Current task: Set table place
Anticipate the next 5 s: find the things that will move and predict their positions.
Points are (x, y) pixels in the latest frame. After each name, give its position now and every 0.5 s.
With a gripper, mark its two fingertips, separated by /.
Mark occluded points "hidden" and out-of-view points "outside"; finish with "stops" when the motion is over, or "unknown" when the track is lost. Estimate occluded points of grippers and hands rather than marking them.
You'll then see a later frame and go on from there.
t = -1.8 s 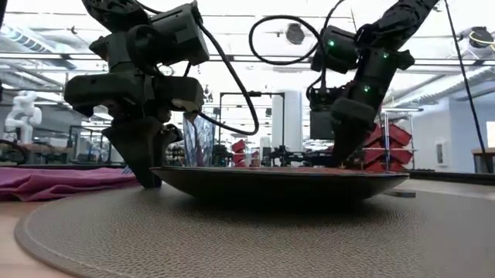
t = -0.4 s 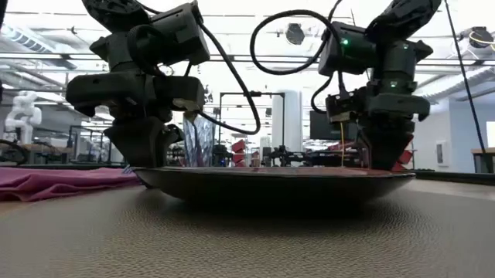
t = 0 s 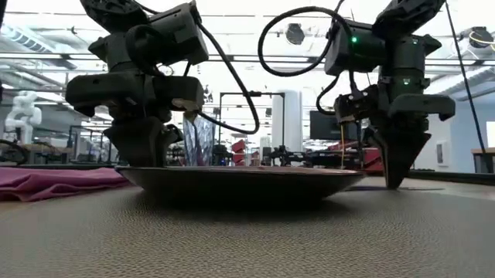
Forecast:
round brown placemat: (255, 233) (255, 233) (283, 231) (285, 231) (286, 231) (275, 231) (257, 234) stops
dark plate: (240, 184) (243, 184) (248, 182) (250, 182) (251, 182) (249, 183) (240, 184) (242, 185) (243, 185) (244, 185) (252, 185)
iridescent knife: (391, 188) (381, 187) (367, 185) (370, 185) (371, 185) (380, 186) (402, 191) (452, 196) hidden hidden hidden
left gripper: (148, 188)/(159, 187) (148, 188)/(159, 187) (148, 188)/(159, 187) (148, 188)/(159, 187) (148, 188)/(159, 187) (148, 188)/(159, 187) (152, 188)/(162, 187) (157, 188)/(166, 187) (158, 188)/(167, 187) (161, 188)/(170, 187) (171, 188)/(180, 186)
right gripper: (388, 188)/(394, 189) (381, 187)/(386, 188) (367, 185)/(371, 186) (355, 176)/(363, 177) (348, 176)/(358, 177) (353, 186)/(366, 188) (392, 191)/(403, 193) (446, 193)/(463, 194) (476, 195)/(486, 197) (488, 189)/(489, 191) (453, 150)/(459, 152)

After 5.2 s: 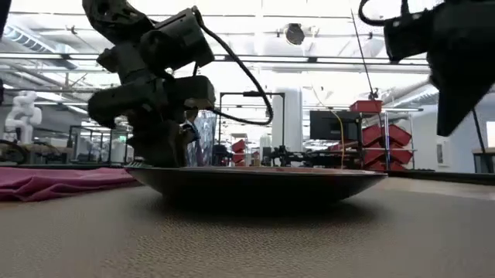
dark plate: (254, 185) (256, 185) (258, 185) (259, 185) (258, 185) (258, 185) (258, 185) (258, 185) (255, 185) (246, 185) (235, 183)
iridescent knife: hidden hidden hidden hidden hidden hidden (471, 193) (456, 193) stops
right gripper: (439, 135)/(447, 137) (448, 149)/(464, 150) (458, 162)/(481, 164) (471, 177)/(493, 179) (493, 194)/(493, 196) (483, 195)/(493, 197) (449, 190)/(477, 193) (424, 178)/(446, 182) (431, 173)/(446, 178) (484, 194)/(487, 198) (476, 206)/(488, 209)

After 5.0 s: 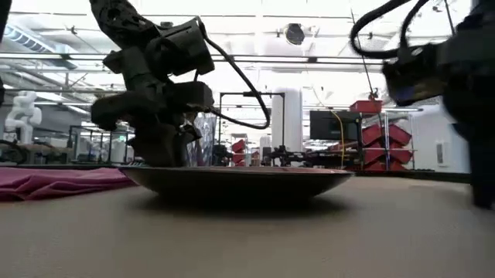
round brown placemat: (251, 232) (285, 224) (265, 225) stops
dark plate: (235, 183) (247, 181) (228, 178) stops
magenta cloth napkin: (62, 183) (62, 183) (62, 183) (62, 183) (62, 183) (62, 183) (62, 183) (59, 183) (53, 182) stops
iridescent fork: (128, 170) (128, 170) (128, 170) (124, 170) (119, 170) (118, 170) (117, 170) (99, 171) (69, 172) (62, 172) (62, 172)
left gripper: (172, 185)/(182, 184) (180, 182)/(189, 181) (171, 181)/(179, 180) (136, 176)/(146, 176) (109, 165)/(119, 164) (88, 155)/(98, 154) (53, 172)/(65, 170) (19, 185)/(31, 183) (0, 183)/(5, 181) (24, 159)/(26, 157) (85, 112)/(90, 110)
right gripper: (476, 206)/(488, 209) (416, 198)/(425, 202) (430, 190)/(442, 194) (384, 148)/(395, 155) (351, 123)/(362, 131) (336, 120)/(348, 128) (323, 115)/(335, 124) (306, 109)/(318, 119) (297, 107)/(310, 118) (287, 105)/(298, 115) (277, 104)/(285, 111)

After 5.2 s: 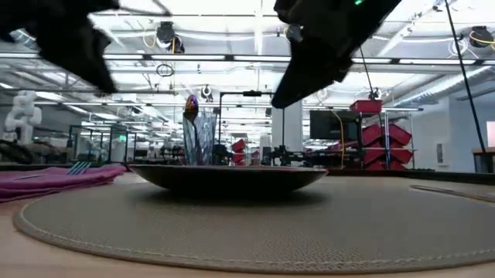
iridescent spoon: (194, 126) (194, 126) (194, 126) (194, 126) (194, 126) (194, 126) (194, 126) (194, 126) (195, 126) (195, 125) (194, 113)
left gripper: (109, 93)/(115, 91) (142, 86)/(148, 82) (148, 91)/(153, 88) (149, 93)/(154, 90) stops
right gripper: (272, 103)/(279, 109) (232, 74)/(240, 79) (212, 79)/(223, 83) (204, 93)/(215, 96) (200, 96)/(210, 99) (196, 96)/(205, 100) (191, 92)/(200, 96) (188, 101)/(197, 105) (187, 105)/(194, 109) (188, 104)/(192, 107) (188, 92)/(192, 95)

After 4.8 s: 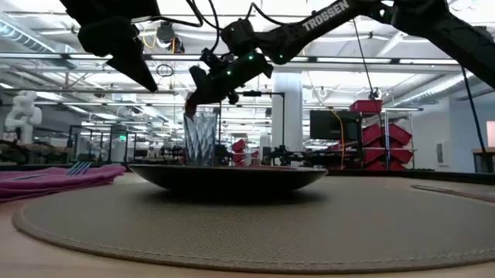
iridescent spoon: (193, 123) (196, 98) (199, 73) (215, 43) (274, 37) (368, 82) (439, 111) (480, 124) (485, 166) (484, 178) (485, 180)
left gripper: (152, 92)/(158, 89) (152, 92)/(158, 89) (152, 93)/(158, 89) (150, 97)/(155, 94) (149, 100)/(155, 96) (149, 101)/(155, 98) (150, 107)/(156, 103) (152, 112)/(158, 108) stops
right gripper: (186, 102)/(190, 105) (191, 76)/(194, 79) (195, 50)/(199, 54) (211, 17)/(215, 21) (259, 7)/(264, 10) (328, 41)/(334, 44) (400, 80)/(408, 82) (462, 114)/(470, 116) (475, 159)/(484, 160) (472, 169)/(481, 171) (482, 176)/(487, 179)

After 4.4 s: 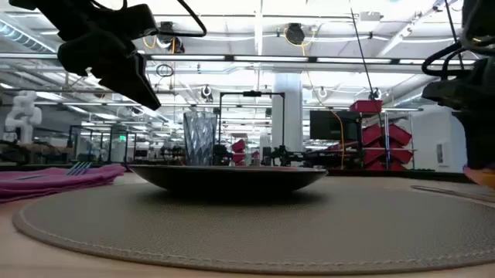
iridescent spoon: (484, 178) (485, 179) (485, 181) (484, 181) (482, 181) (470, 183) (463, 184) (461, 184) stops
left gripper: (155, 110)/(161, 106) (155, 110)/(161, 106) (155, 110)/(161, 106) (155, 110)/(161, 105) (156, 109)/(162, 105) (156, 109)/(162, 104) (156, 109)/(162, 105) (150, 111)/(157, 106) (142, 112)/(150, 107) stops
right gripper: (469, 168)/(480, 169) (480, 175)/(486, 177) (491, 182)/(492, 185) (493, 187)/(493, 189) (493, 188)/(493, 191) (493, 190)/(493, 192) (493, 191)/(493, 193) (493, 191)/(493, 194) (492, 192)/(493, 195) (493, 192)/(493, 194) (476, 166)/(484, 169)

